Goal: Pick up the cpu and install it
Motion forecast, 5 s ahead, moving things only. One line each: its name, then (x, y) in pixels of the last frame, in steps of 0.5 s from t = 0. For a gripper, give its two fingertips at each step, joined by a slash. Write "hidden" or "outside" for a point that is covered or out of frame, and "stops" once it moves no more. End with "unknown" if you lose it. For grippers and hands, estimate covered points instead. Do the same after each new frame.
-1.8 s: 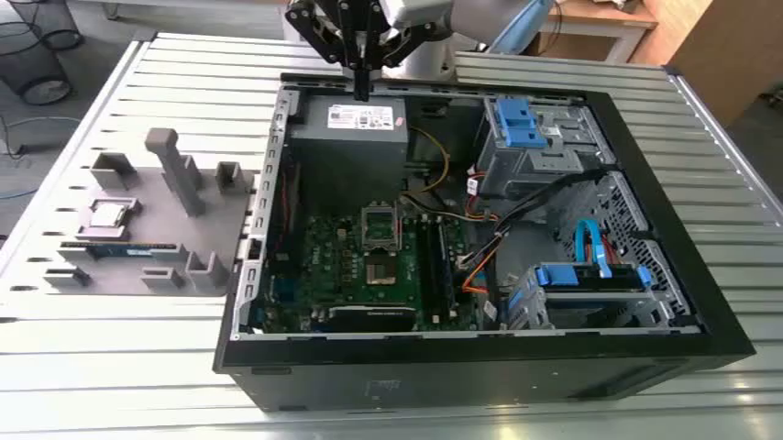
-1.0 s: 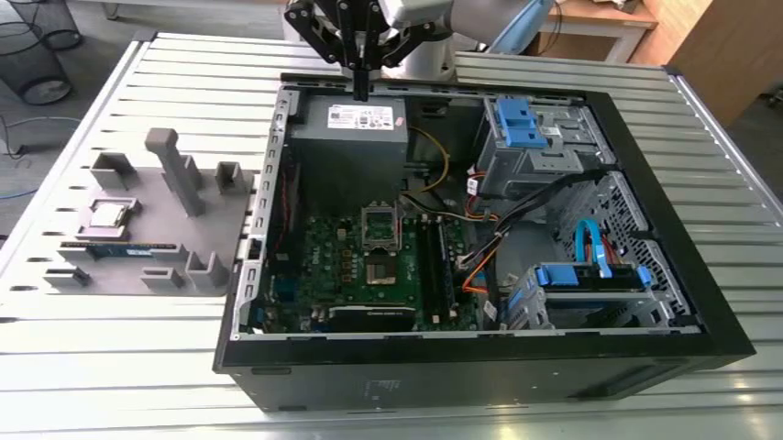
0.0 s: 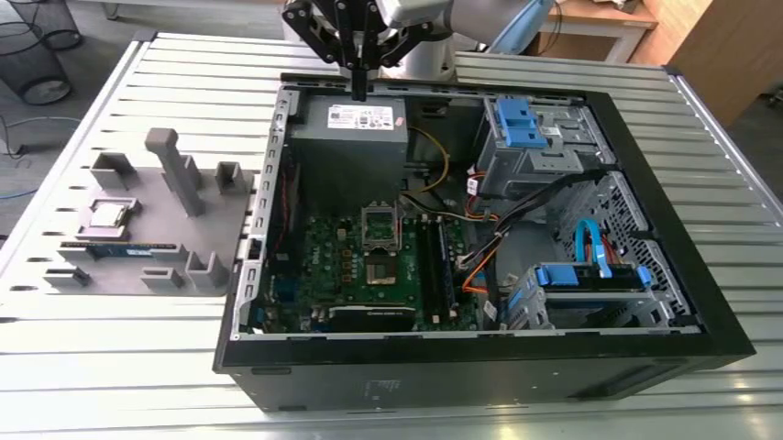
gripper: (361, 100)/(360, 100) (360, 100)/(359, 100) (357, 100)/(356, 100) (353, 100)/(352, 100) (348, 100)/(348, 100) (347, 100)/(346, 100) (346, 100)/(346, 100) (345, 100)/(344, 100) (339, 100)/(339, 100) (333, 100)/(333, 100) (329, 100)/(328, 100)

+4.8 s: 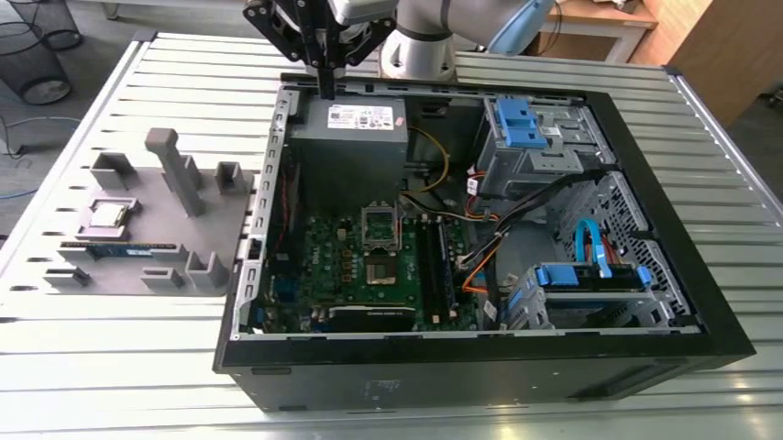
gripper: (330, 100)/(329, 100) (329, 100)/(328, 100) (327, 100)/(327, 100) (323, 100)/(322, 100) (318, 100)/(318, 100) (313, 100)/(312, 100) (307, 100)/(306, 100) (305, 100)/(304, 100) (305, 100)/(304, 100) (302, 100)/(301, 100) (296, 100)/(295, 100)

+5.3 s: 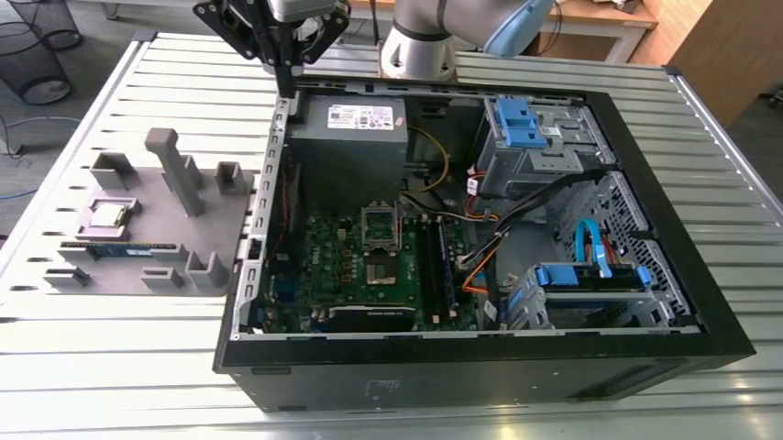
gripper: (292, 100)/(292, 99) (286, 99)/(286, 99) (281, 99)/(281, 99) (275, 99)/(275, 99) (270, 99)/(270, 99) (265, 99)/(264, 99) (258, 99)/(258, 99) (252, 99)/(252, 99) (245, 99)/(245, 99) (238, 99)/(237, 99) (230, 99)/(230, 99)

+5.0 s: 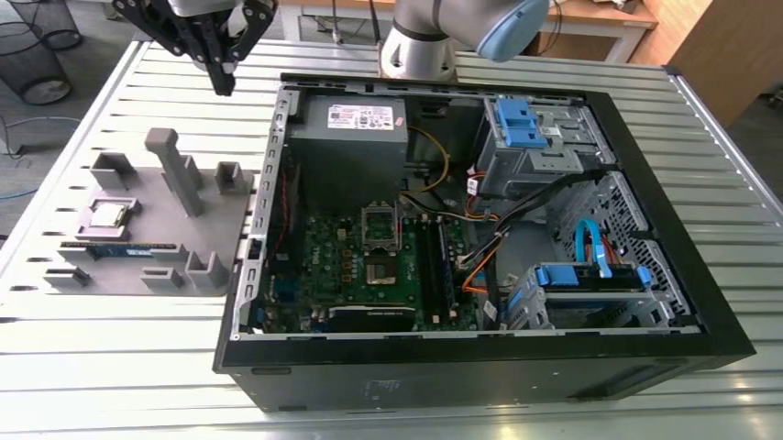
gripper: (230, 99)/(230, 99) (223, 99)/(223, 99) (217, 99)/(216, 99) (210, 99)/(210, 99) (204, 99)/(203, 99) (199, 99)/(198, 98) (197, 98)/(197, 98) (194, 98)/(194, 98) (192, 98)/(192, 98) stops

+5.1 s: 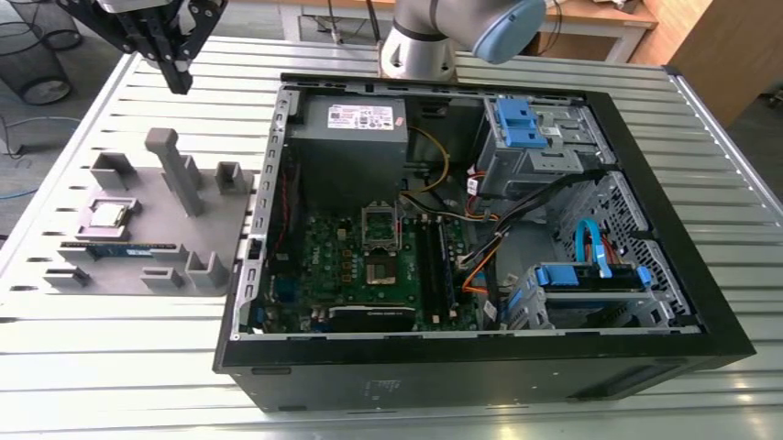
gripper: (187, 99)/(186, 99) (187, 99)/(186, 99) (185, 99)/(184, 99) (182, 99)/(182, 99) (179, 99)/(178, 99) (175, 100)/(175, 100) (170, 102)/(169, 102) (161, 104)/(161, 104) (153, 106)/(152, 106) (145, 109)/(145, 109) (138, 112)/(137, 112)

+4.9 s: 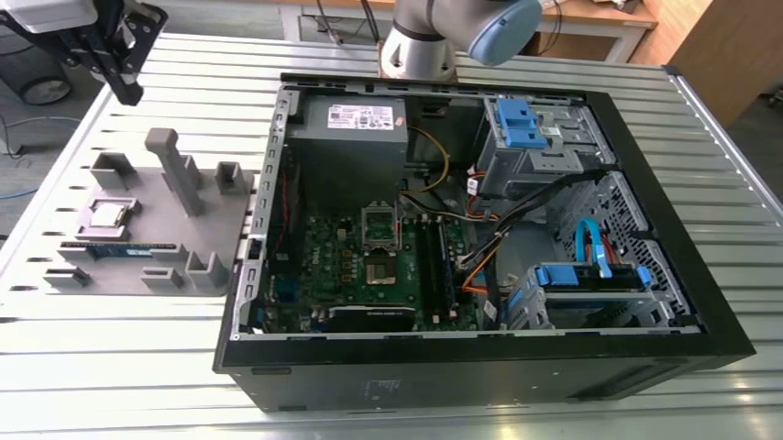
gripper: (139, 111)/(139, 111) (133, 113)/(132, 113) (131, 114)/(131, 114) (131, 114)/(131, 114) (129, 114)/(129, 114) (124, 114)/(123, 114) (117, 115)/(116, 115) (111, 116)/(111, 116) (106, 117)/(105, 117) (105, 123)/(105, 123) (106, 129)/(105, 129)

